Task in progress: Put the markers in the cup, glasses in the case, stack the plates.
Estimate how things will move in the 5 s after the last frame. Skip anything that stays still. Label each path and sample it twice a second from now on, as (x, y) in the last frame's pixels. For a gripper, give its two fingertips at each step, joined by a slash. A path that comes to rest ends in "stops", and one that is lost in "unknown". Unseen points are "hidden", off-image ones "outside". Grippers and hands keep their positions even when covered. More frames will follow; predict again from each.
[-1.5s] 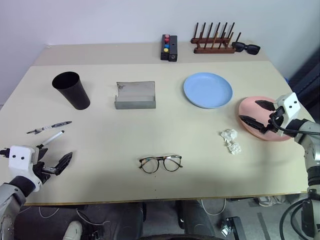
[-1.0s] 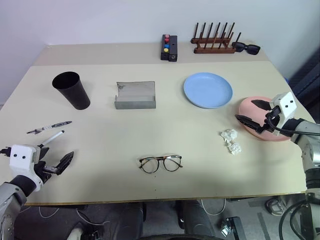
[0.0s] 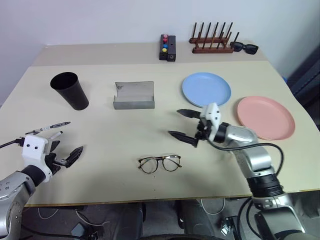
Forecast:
white marker: (51, 139) (53, 141) (54, 143) (54, 145) (67, 101) (56, 64) (54, 59) (55, 61) (55, 63) hidden (66, 94)
left gripper: (60, 141)/(83, 146) (59, 141)/(76, 145) (59, 141)/(68, 144) (58, 140)/(61, 143) (67, 93)/(71, 96) (55, 56)/(58, 57) (52, 51)/(55, 52) (54, 53)/(57, 54) (51, 55)/(57, 56) (33, 61)/(49, 60) (4, 86)/(13, 82)
right gripper: (177, 110)/(168, 131) (169, 112)/(160, 133) (161, 114)/(152, 135) (154, 116)/(145, 138) (152, 116)/(142, 138) (149, 108)/(139, 131) (149, 106)/(138, 129) (150, 105)/(138, 126) (150, 101)/(138, 122) stops

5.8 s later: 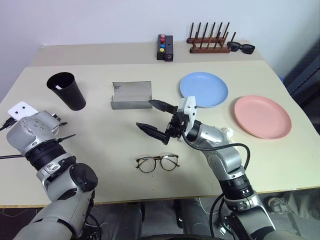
clear and black pen: (49, 128) (46, 129) (43, 130) (41, 129) (42, 126) (45, 125) (46, 124) (46, 125) hidden (40, 34) (49, 48)
left gripper: (39, 122)/(57, 122) (41, 123)/(55, 128) (41, 124)/(51, 131) (40, 124)/(48, 131) (40, 122)/(48, 129) (41, 121)/(49, 128) (45, 122)/(50, 126) (49, 123)/(52, 125) (36, 112)/(39, 113) (43, 60)/(47, 60) (54, 62)/(57, 61)
right gripper: (149, 101)/(135, 123) (149, 101)/(136, 122) (149, 101)/(136, 122) (148, 101)/(135, 123) (148, 101)/(135, 123) (148, 101)/(135, 123) (147, 101)/(135, 124) (147, 102)/(135, 124) (148, 102)/(135, 124) (148, 92)/(135, 113) (151, 84)/(136, 103)

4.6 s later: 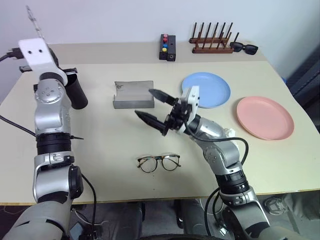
clear and black pen: (40, 34) (51, 52) hidden hidden hidden (62, 89) stops
grey glasses case: (134, 95) (134, 95) (134, 95) (134, 95) (134, 95) (134, 95) (134, 98) (144, 115) (149, 123) stops
left gripper: (46, 48)/(50, 47) (56, 65)/(59, 65) (49, 69)/(66, 67) (44, 71)/(72, 70) (87, 84)/(107, 91) (124, 93)/(136, 106) (132, 106)/(137, 112) (139, 126)/(143, 131) (147, 129)/(148, 145) (162, 138)/(158, 159) (164, 147)/(161, 164)
right gripper: (149, 90)/(134, 110) (151, 82)/(137, 101) (151, 82)/(136, 102) (150, 83)/(136, 103) (156, 87)/(142, 106) (162, 91)/(148, 110) (175, 98)/(162, 118) (185, 104)/(172, 124) (187, 106)/(174, 127) (191, 116)/(180, 137) (193, 120)/(182, 140)

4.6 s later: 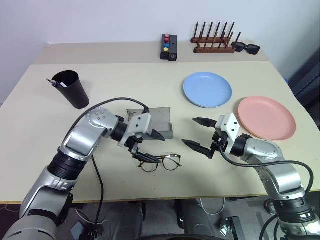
grey glasses case: (150, 125) (150, 125) (150, 125) (150, 125) (150, 125) (150, 125) (150, 125) (150, 125) (150, 125) (150, 130) (151, 135)
tortoiseshell eyeglasses: (159, 164) (159, 164) (159, 164) (156, 152) (150, 132) (146, 116) (147, 121) (149, 126) (150, 130) hidden hidden
left gripper: (165, 140)/(161, 162) (164, 148)/(161, 165) (162, 156)/(161, 168) (159, 147)/(158, 155) (153, 128)/(153, 134) (149, 113)/(149, 117) (146, 107)/(146, 110) (144, 101)/(144, 103) (142, 99)/(142, 101) (144, 110)/(144, 112) (146, 121)/(147, 124)
right gripper: (193, 119)/(182, 140) (193, 120)/(182, 141) (194, 121)/(182, 142) (195, 121)/(184, 142) (198, 122)/(186, 142) (197, 121)/(186, 142) (194, 120)/(182, 140) (191, 118)/(179, 138) (189, 116)/(177, 137) (193, 109)/(180, 128) (198, 101)/(183, 119)

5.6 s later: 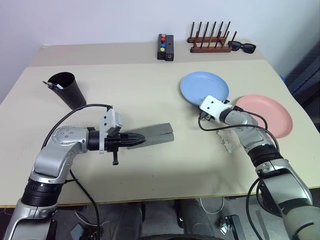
blue plate: (205, 89) (230, 81) (260, 99) (270, 114) (269, 116) stops
crumpled white tissue: (229, 135) (229, 135) (229, 135) (229, 135) (229, 135) (233, 129) (247, 120) (264, 123) stops
crumpled white tissue: (234, 148) (234, 148) (234, 148) (234, 148) (234, 148) (234, 147) (234, 146) (234, 146) (234, 146) (241, 137) (257, 106)
left gripper: (146, 137)/(146, 140) (158, 132)/(158, 135) (170, 134)/(170, 137) (173, 135)/(173, 138) (173, 134)/(173, 137) (173, 134)/(173, 137) (173, 134)/(173, 137) (175, 133)/(175, 136) (175, 131)/(175, 134) (174, 129)/(175, 132) (172, 126)/(172, 129)
right gripper: (203, 99)/(200, 106) (223, 100)/(220, 104) (254, 114)/(251, 118) (255, 122)/(247, 131) (237, 124)/(226, 136) (234, 123)/(229, 129) (250, 113)/(243, 117) (270, 113)/(255, 121) (248, 132)/(235, 143) (244, 135)/(238, 141) (261, 105)/(252, 110)

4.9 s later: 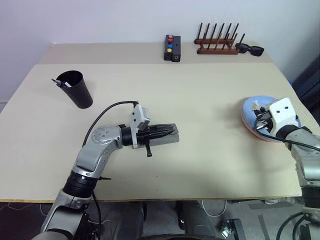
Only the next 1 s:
left gripper: (174, 127)/(174, 130) (163, 121)/(164, 124) (101, 125)/(102, 127)
right gripper: (261, 107)/(254, 110) (262, 98)/(245, 107) (225, 108)/(214, 121)

